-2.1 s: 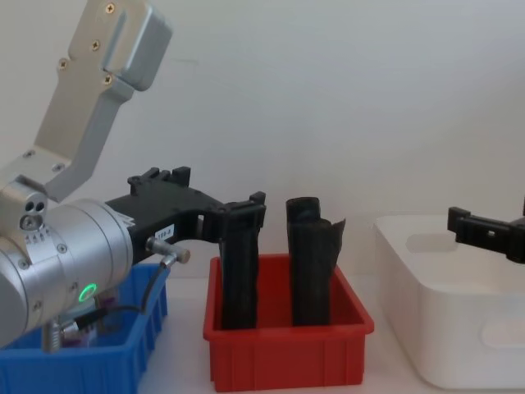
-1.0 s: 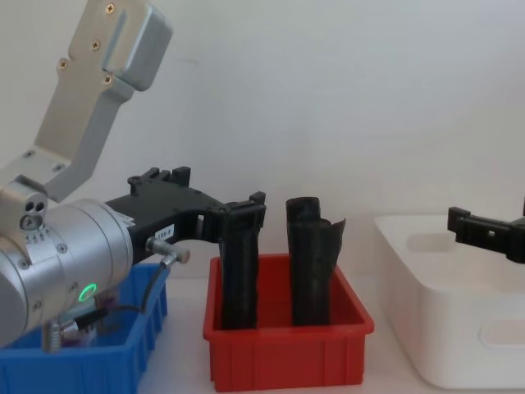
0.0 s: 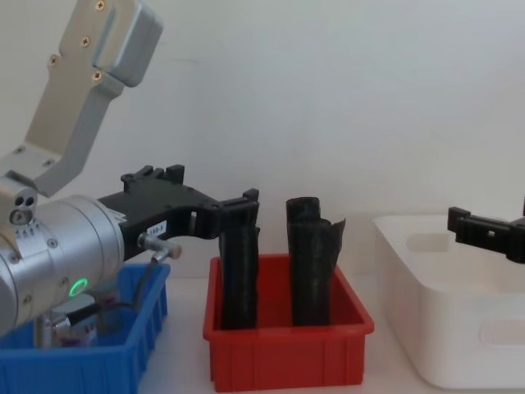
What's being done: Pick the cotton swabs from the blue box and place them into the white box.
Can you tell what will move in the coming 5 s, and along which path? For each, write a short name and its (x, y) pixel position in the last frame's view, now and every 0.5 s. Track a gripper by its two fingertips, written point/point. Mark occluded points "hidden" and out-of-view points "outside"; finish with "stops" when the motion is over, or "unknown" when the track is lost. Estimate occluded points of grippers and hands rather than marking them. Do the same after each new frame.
cotton swab jar with blue lid: (75, 332) (75, 332) (75, 332) (75, 332) (75, 332) (75, 332) (73, 331) (74, 323) (90, 283) (129, 220) (189, 197)
left gripper: (253, 207)/(176, 178) (221, 209)/(148, 186) (175, 236)/(107, 220) (144, 258)/(78, 244) (113, 281)/(49, 268) (97, 297)/(35, 286) (95, 301)/(43, 294) (96, 295)/(55, 291) (114, 250)/(73, 245) (156, 187)/(114, 179) (217, 156)/(178, 149)

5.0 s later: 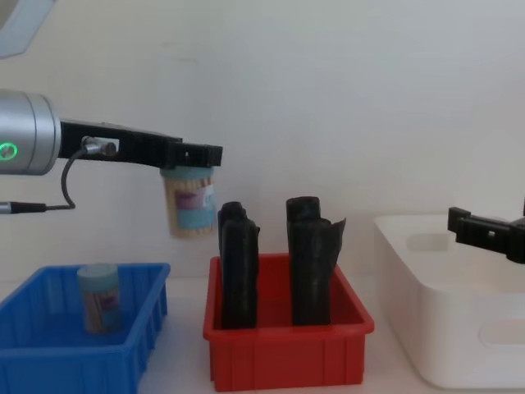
cotton swab jar with blue lid: (189, 197) (240, 191) (249, 189) (258, 188) (260, 187) (261, 187) (259, 189) (252, 201) (257, 204) (286, 200) (370, 186)
left gripper: (217, 156)/(178, 149) (268, 144)/(225, 139) (278, 141)/(234, 136) (288, 138)/(243, 134) (291, 138)/(246, 134) (292, 137)/(247, 134) (293, 137)/(243, 133) (298, 138)/(225, 129) (299, 138)/(220, 128) stops
right gripper: (454, 221)/(523, 207) (454, 221)/(523, 207) (410, 218)/(480, 196) (366, 215)/(434, 186) (314, 215)/(377, 181) (259, 216)/(317, 178) (227, 216)/(281, 184) (221, 213)/(261, 188) (226, 215)/(265, 190) (257, 209)/(295, 186) (341, 192)/(379, 175)

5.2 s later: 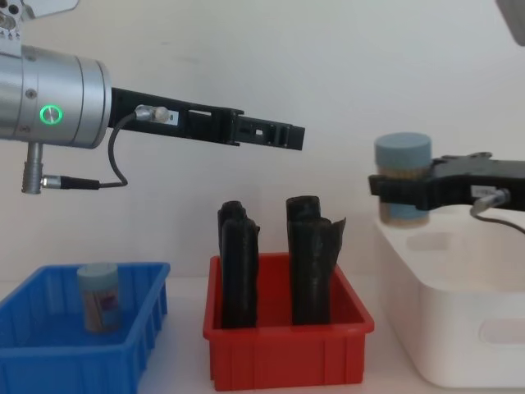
cotton swab jar with blue lid: (404, 180) (478, 196) hidden hidden hidden hidden hidden hidden hidden hidden hidden
left gripper: (299, 138)/(220, 128) (299, 138)/(220, 128) (299, 138)/(220, 128) (299, 138)/(220, 128) (299, 138)/(220, 128) (298, 143)/(220, 132) (293, 157)/(222, 143) (288, 170)/(223, 154) (277, 191)/(209, 167) (265, 205)/(191, 176) (260, 210)/(184, 180)
right gripper: (374, 185)/(412, 170) (449, 200)/(488, 188) (456, 207)/(501, 195) (446, 213)/(498, 200) (440, 212)/(497, 199) (442, 208)/(500, 195) (444, 210)/(504, 197) (446, 213)/(507, 199) (449, 219)/(514, 204) (451, 222)/(522, 207) (453, 221)/(523, 207)

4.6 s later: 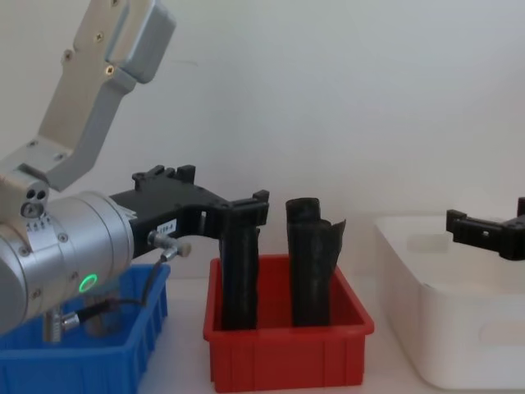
black garbage bag roll: (312, 284) (312, 284) (312, 284) (312, 284) (312, 284) (312, 284) (312, 284) (311, 282) (310, 250) (337, 189) (381, 206)
right gripper: (452, 222)/(523, 208) (454, 221)/(523, 207) (447, 225)/(520, 210) (422, 239)/(492, 221) (376, 252)/(436, 232) (331, 262)/(381, 235) (300, 263)/(345, 240) (291, 254)/(319, 242) (291, 220)/(322, 209) (320, 160)/(352, 150) (364, 147)/(403, 136)

